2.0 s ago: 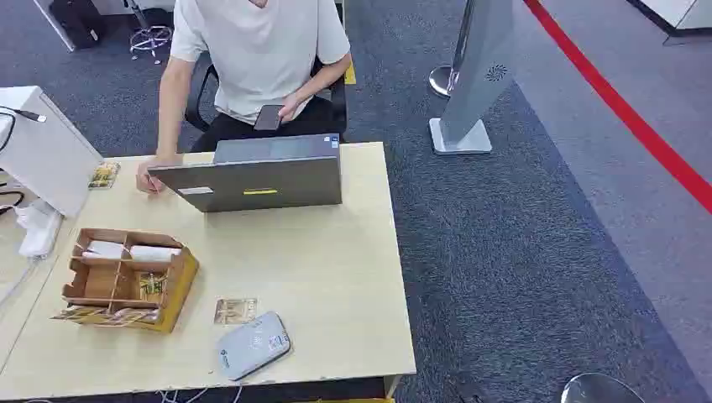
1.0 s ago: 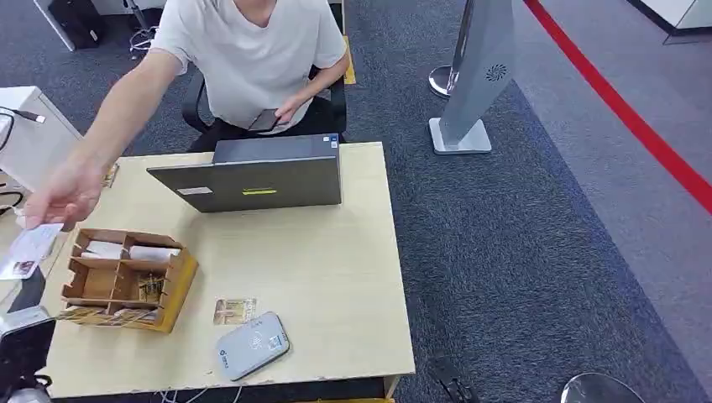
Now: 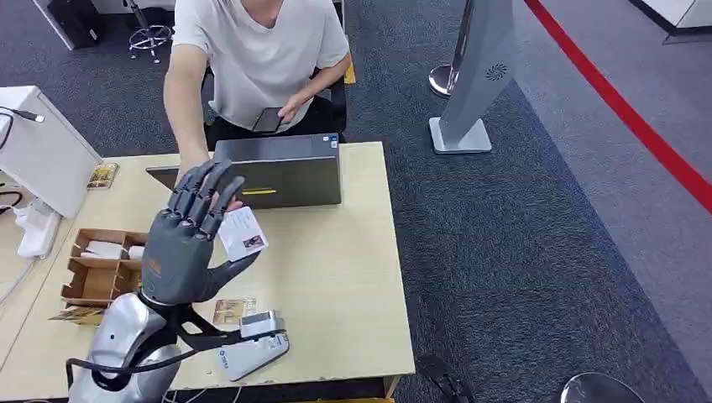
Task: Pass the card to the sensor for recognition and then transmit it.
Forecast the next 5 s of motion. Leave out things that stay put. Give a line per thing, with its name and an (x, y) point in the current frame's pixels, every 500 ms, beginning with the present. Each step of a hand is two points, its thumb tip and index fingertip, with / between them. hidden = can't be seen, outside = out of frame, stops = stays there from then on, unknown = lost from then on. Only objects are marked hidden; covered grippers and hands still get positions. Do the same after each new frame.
white ID card: (240, 233) (280, 265) (258, 256) (264, 257) (266, 247) (266, 247) (267, 278) hidden hidden (264, 286) (250, 218)
left robot hand: (258, 253)/(241, 179) (267, 281)/(297, 207) (259, 275)/(289, 203) (259, 275)/(289, 204) (267, 256)/(277, 242) (268, 256)/(279, 243) (273, 286)/(284, 273) (276, 317)/(286, 304) (279, 335)/(288, 321) (275, 300)/(284, 287) (258, 224)/(267, 212)
human hand on the left: (222, 212)/(239, 205) (254, 240)/(265, 237) (226, 230)/(228, 239) (231, 232)/(230, 240) (227, 227)/(225, 239) (202, 120)/(205, 145) (206, 149)/(195, 156) (205, 157)/(193, 161) (204, 158)/(192, 163) (204, 157)/(192, 162) (184, 114)/(175, 128)
human hand on the right: (279, 114)/(281, 121) (283, 114)/(285, 121) (286, 114)/(289, 121) (287, 114)/(290, 121) (287, 115)/(290, 122) (288, 114)/(291, 122) stops

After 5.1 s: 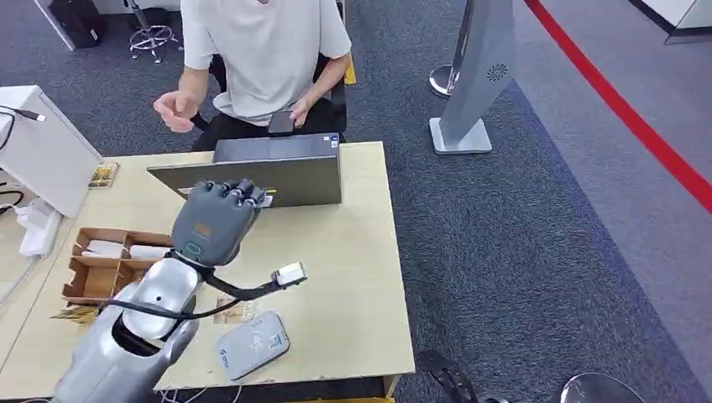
white ID card: (247, 200) (208, 136) hidden (128, 159) (159, 187) (164, 189) stops
left robot hand: (254, 207)/(263, 195) (219, 141)/(229, 126) (214, 140)/(223, 123) (229, 159)/(241, 126) (196, 260)/(211, 207) (182, 308)/(199, 250) (172, 311)/(185, 252) (161, 313)/(171, 254) (156, 319)/(163, 259) (151, 326)/(155, 265) (146, 333)/(147, 271)
right robot hand: (428, 375)/(419, 354) (426, 367)/(416, 346) (425, 365)/(416, 343) (427, 373)/(418, 353) (444, 385)/(441, 366) (457, 393)/(456, 373) (459, 394)/(458, 374) (462, 394)/(461, 374) stops
human hand on the left: (179, 104)/(170, 120) (204, 119)/(191, 130) (173, 135)/(162, 148) (122, 160)/(129, 169) (157, 187)/(150, 201) (160, 189)/(154, 203) (162, 190)/(156, 203) (164, 190)/(158, 204) (166, 191)/(161, 204) (168, 192)/(165, 204) (170, 193)/(168, 205)

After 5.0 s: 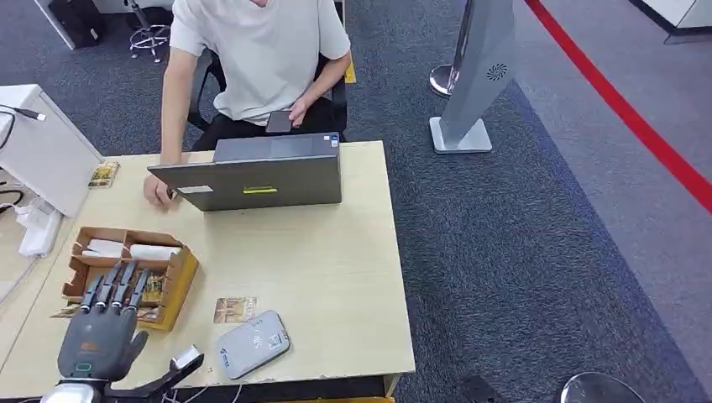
gold patterned card: (122, 317) (122, 317) (122, 317) (122, 317) (122, 317) (122, 317) (122, 317) (122, 317) (122, 317) (127, 311) (131, 305)
left robot hand: (146, 333)/(147, 271) (138, 330)/(138, 268) (138, 330)/(137, 268) (112, 331)/(105, 266) (106, 337)/(98, 273) (126, 336)/(120, 274) (136, 336)/(133, 275) (135, 331)/(130, 268) (133, 323)/(126, 263) (133, 317)/(129, 272) (133, 311)/(133, 281)

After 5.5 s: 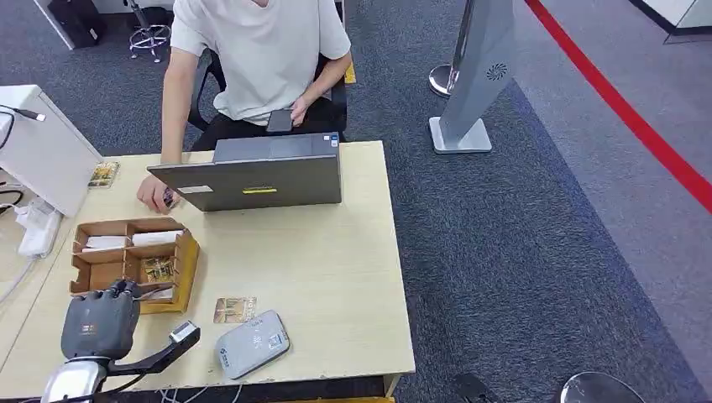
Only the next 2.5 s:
gold patterned card: (136, 298) (118, 245) (126, 166) (137, 117) (143, 136) (140, 186)
left robot hand: (133, 305)/(137, 289) (122, 252)/(128, 236) (129, 172)/(133, 155) (139, 127)/(139, 89) (147, 131)/(144, 63) outside
right robot hand: (462, 394)/(461, 375) (455, 386)/(453, 365) (439, 377)/(433, 355) (428, 369)/(420, 348) (427, 369)/(418, 348) (428, 376)/(420, 356)
human hand on the left: (168, 196)/(166, 210) (169, 194)/(164, 206) (154, 145)/(172, 162) (144, 115)/(176, 133) (138, 134)/(159, 147) (129, 184)/(123, 191)

